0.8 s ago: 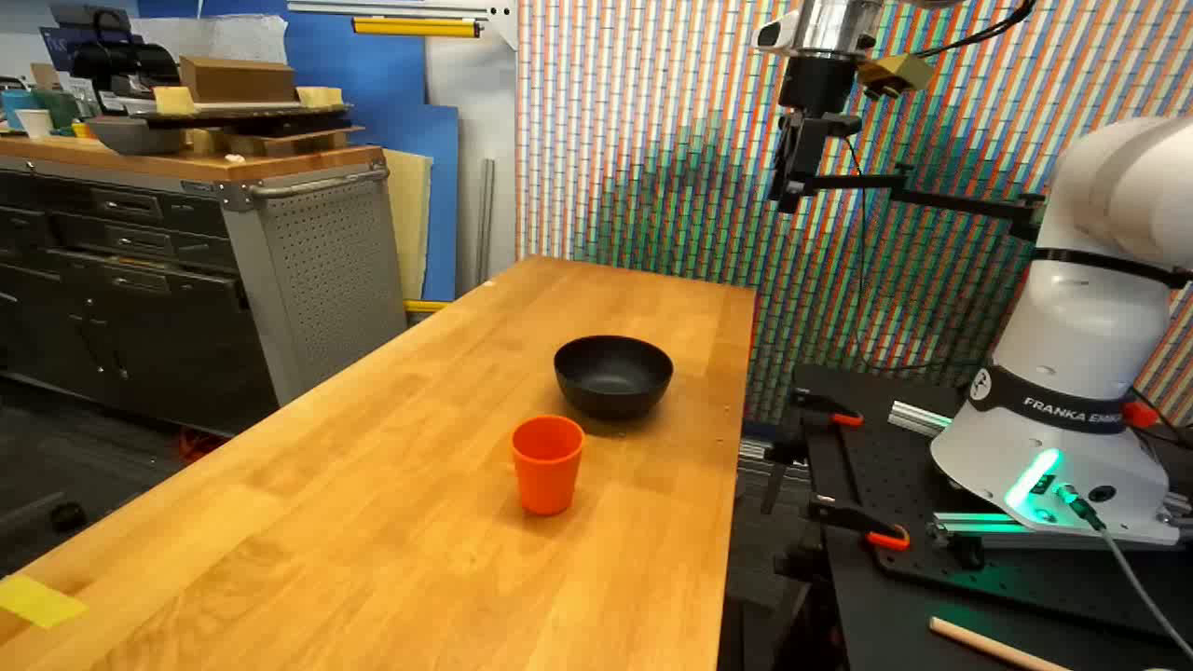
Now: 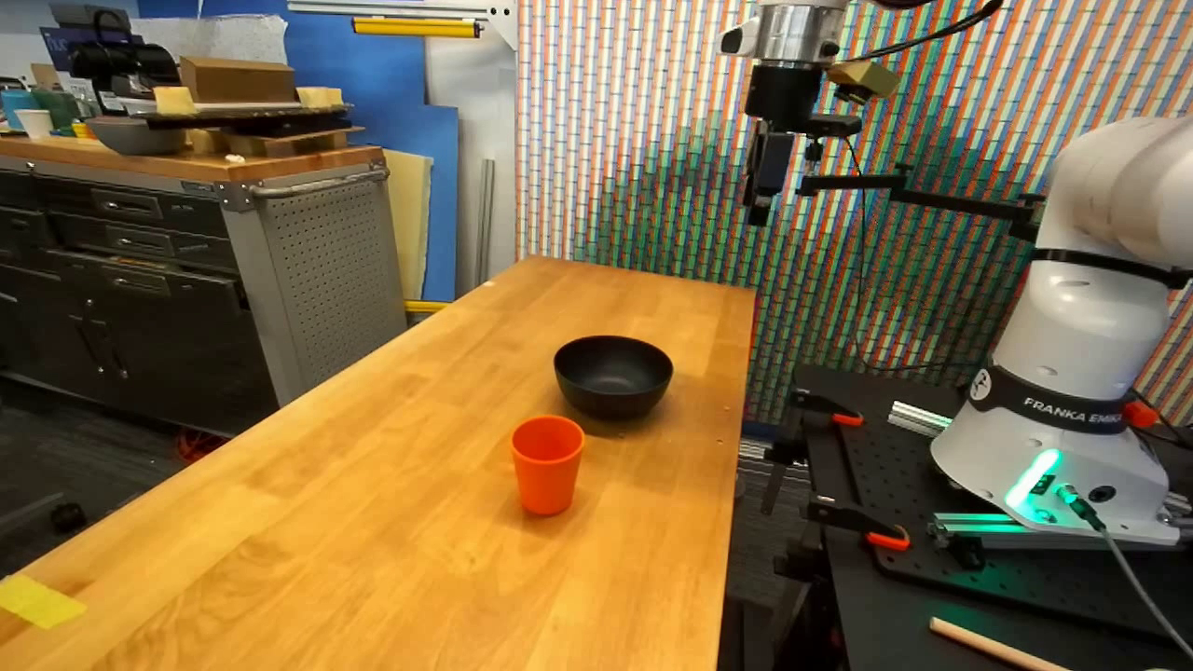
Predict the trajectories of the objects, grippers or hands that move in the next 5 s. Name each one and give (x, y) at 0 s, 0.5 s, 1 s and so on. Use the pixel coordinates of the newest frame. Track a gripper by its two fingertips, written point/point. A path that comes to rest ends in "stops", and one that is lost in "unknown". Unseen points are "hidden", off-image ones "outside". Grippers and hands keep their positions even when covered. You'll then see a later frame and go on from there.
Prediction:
orange plastic cup: (546, 466) (546, 466) (546, 466) (546, 468) (546, 470) (546, 470) (551, 469) (560, 468) (562, 445) (577, 385) (619, 304)
gripper: (749, 205)/(756, 223) (666, 255)/(671, 286) (583, 322)/(577, 360) (550, 378)/(534, 418) (532, 382)/(510, 421) (544, 379)/(520, 419) (584, 397)/(560, 436) (599, 432)/(586, 453) (586, 439)/(583, 443) (580, 330)/(577, 333) (640, 274)/(636, 276)

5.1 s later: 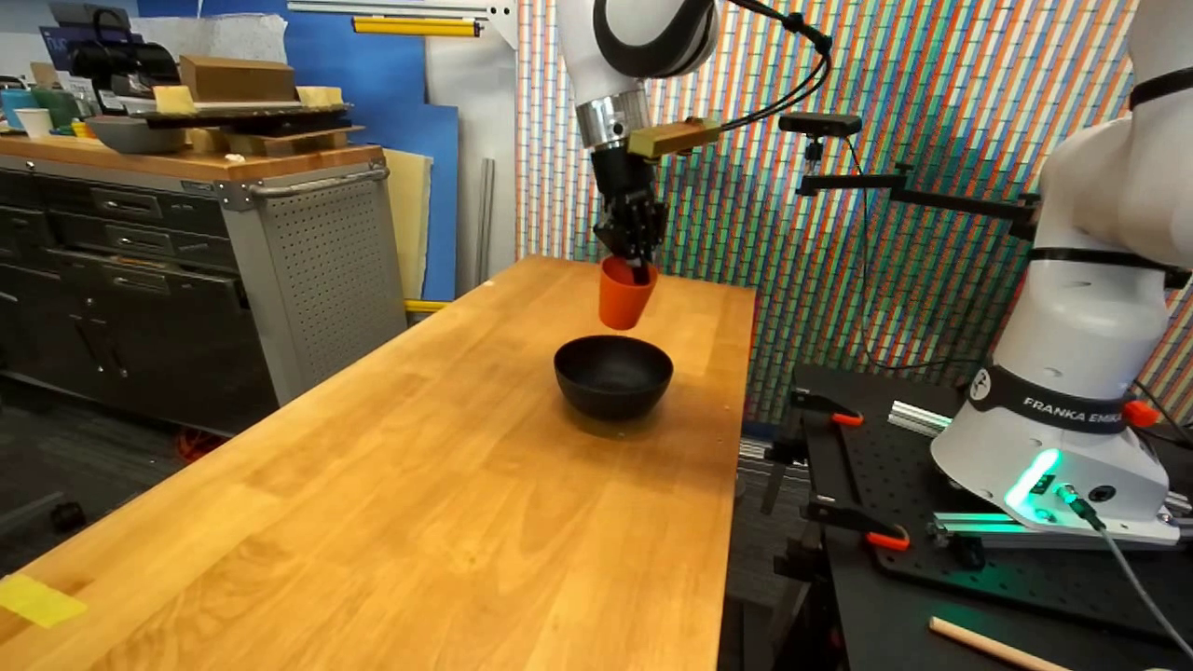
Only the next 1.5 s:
orange plastic cup: (624, 293) (621, 318) (617, 343) (613, 367)
gripper: (648, 280)/(644, 282) (655, 338)/(652, 341) (634, 348)/(623, 355) (631, 258)/(602, 276)

